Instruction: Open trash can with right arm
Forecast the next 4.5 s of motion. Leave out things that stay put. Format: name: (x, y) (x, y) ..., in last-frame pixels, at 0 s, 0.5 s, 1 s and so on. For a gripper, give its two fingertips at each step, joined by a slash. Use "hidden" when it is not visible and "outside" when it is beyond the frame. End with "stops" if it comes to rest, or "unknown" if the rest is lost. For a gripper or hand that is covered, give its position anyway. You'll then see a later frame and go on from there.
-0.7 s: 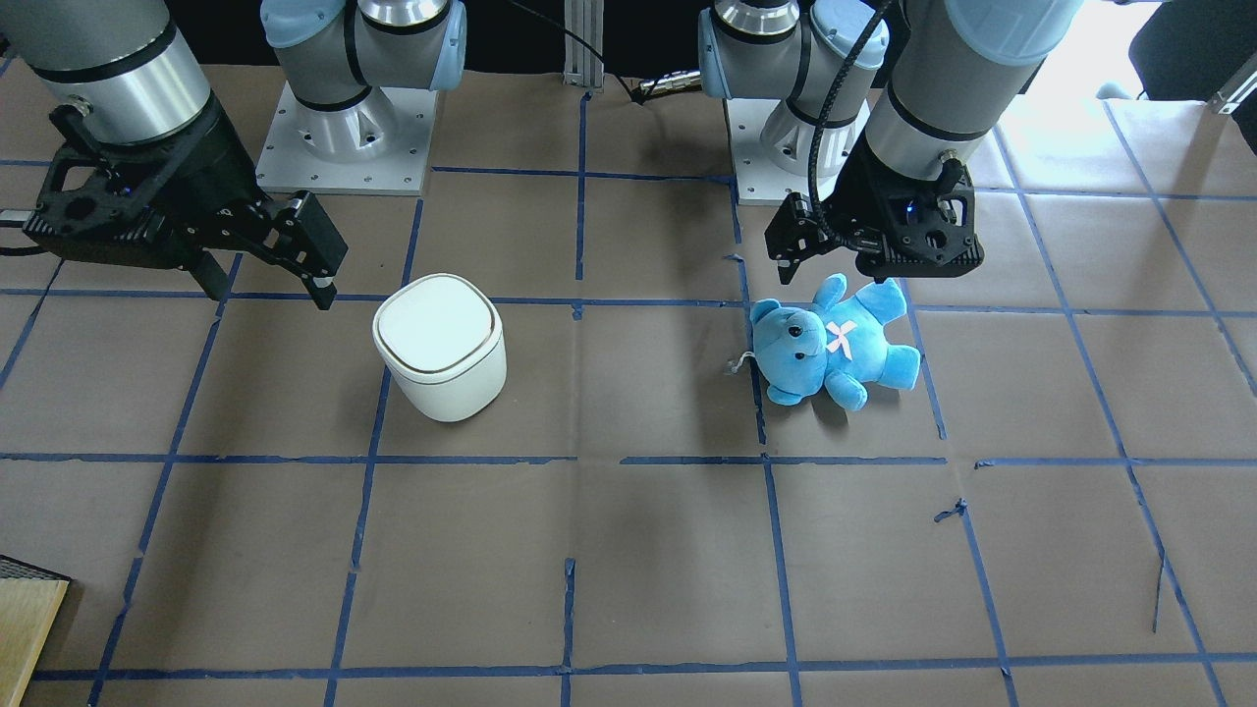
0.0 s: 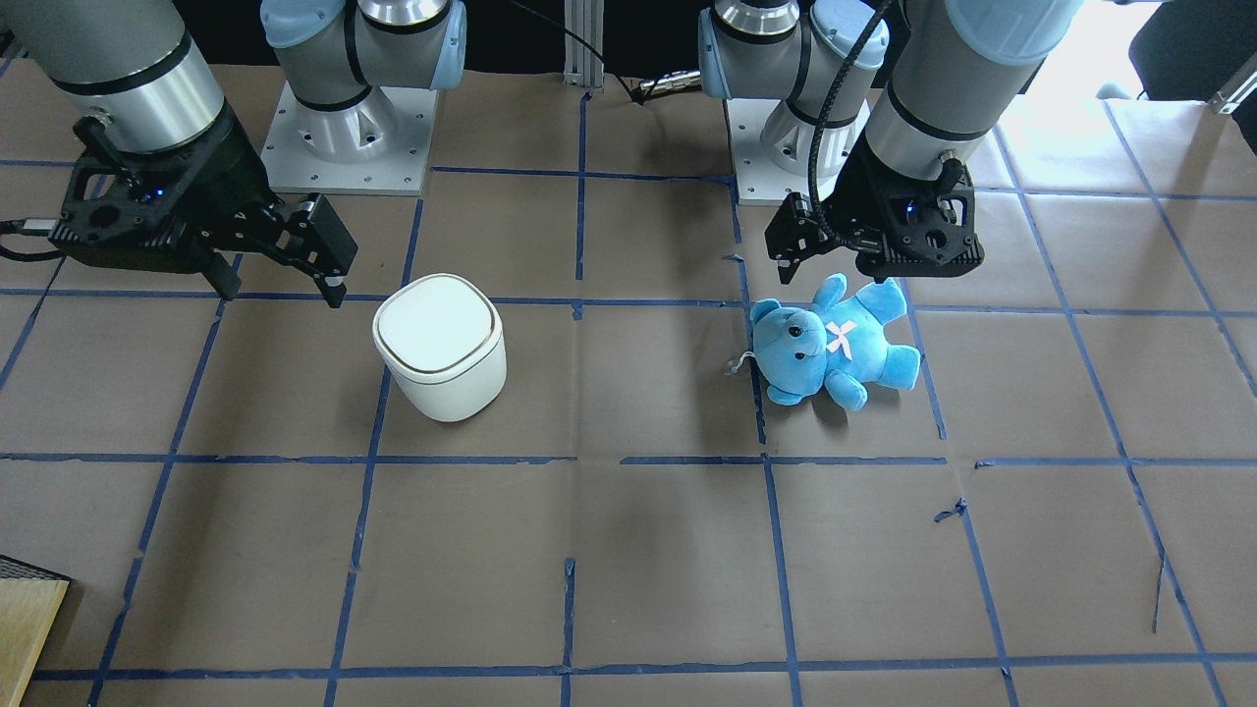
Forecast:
white trash can lid: (436, 322) (436, 322) (436, 322) (436, 322) (436, 322) (436, 320) (436, 318) (434, 312) (427, 296) (419, 279)
robot's right gripper: (338, 300)/(241, 292) (419, 317)/(335, 315) (422, 339)/(416, 339) (433, 334)/(433, 334) (458, 329)/(458, 329) (461, 341)/(461, 341) (461, 343)/(461, 343) (450, 344)/(447, 344) (430, 302)/(365, 300) (390, 276)/(289, 273)

